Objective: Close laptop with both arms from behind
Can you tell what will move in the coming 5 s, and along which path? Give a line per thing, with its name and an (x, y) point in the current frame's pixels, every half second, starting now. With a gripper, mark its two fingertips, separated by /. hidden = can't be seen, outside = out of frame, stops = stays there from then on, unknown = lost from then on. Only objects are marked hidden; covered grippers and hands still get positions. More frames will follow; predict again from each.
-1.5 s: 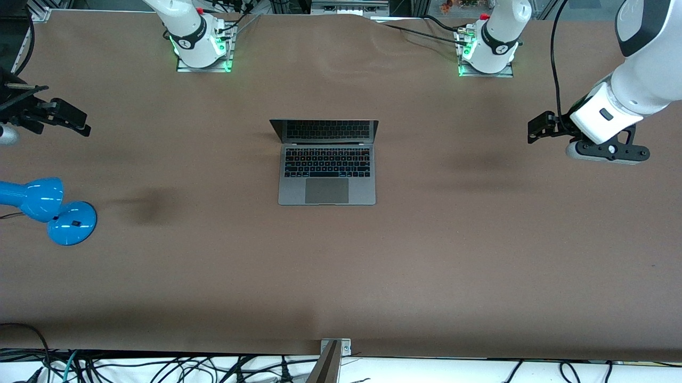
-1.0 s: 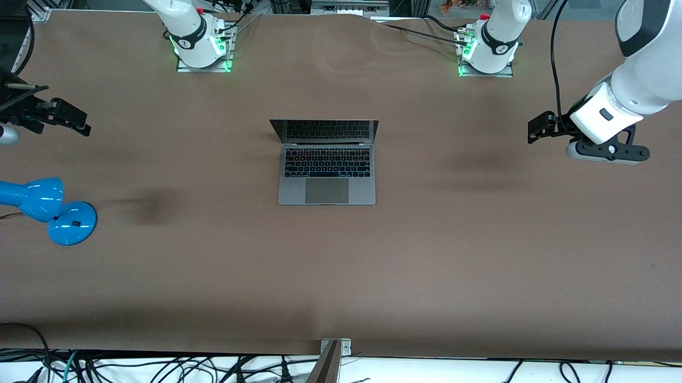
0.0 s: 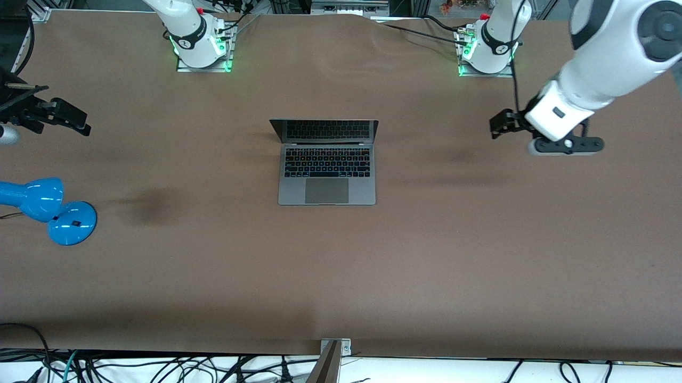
robot's left gripper: (495, 136)/(533, 135) (433, 126)/(468, 121) (384, 114)/(414, 107) (363, 95)/(393, 88) (360, 75)/(388, 72) (371, 76)/(374, 75) (374, 83)/(375, 83) (373, 88)/(373, 88) (366, 100)/(366, 100) (367, 112)/(367, 112) (370, 124)/(370, 124)
robot's right gripper: (43, 130)/(87, 132) (44, 130)/(87, 132) (44, 130)/(87, 132) (44, 129)/(87, 132) (44, 129)/(87, 132) (44, 129)/(87, 132) (44, 129)/(87, 132) (76, 121)/(117, 121) (160, 108)/(197, 100) (237, 107)/(270, 102) (277, 103)/(295, 101)

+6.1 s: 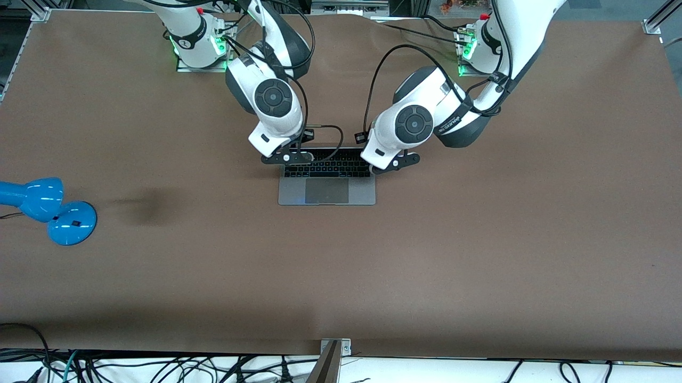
robot's left gripper: (371, 136)/(371, 135) (374, 151)/(375, 151) (372, 168)/(372, 168) (366, 178)/(367, 178) (367, 183)/(367, 182) (368, 187)/(385, 180) (391, 171)/(423, 165) (452, 161)/(489, 158) (491, 147)/(533, 147) (563, 125)/(609, 121) (575, 120)/(623, 115)
robot's right gripper: (292, 143)/(292, 143) (291, 163)/(291, 163) (292, 183)/(293, 183) (291, 189)/(291, 189) (285, 202)/(295, 203) (247, 202)/(278, 206) (187, 200)/(221, 202) (107, 193)/(145, 195) (50, 130)/(93, 134) stops

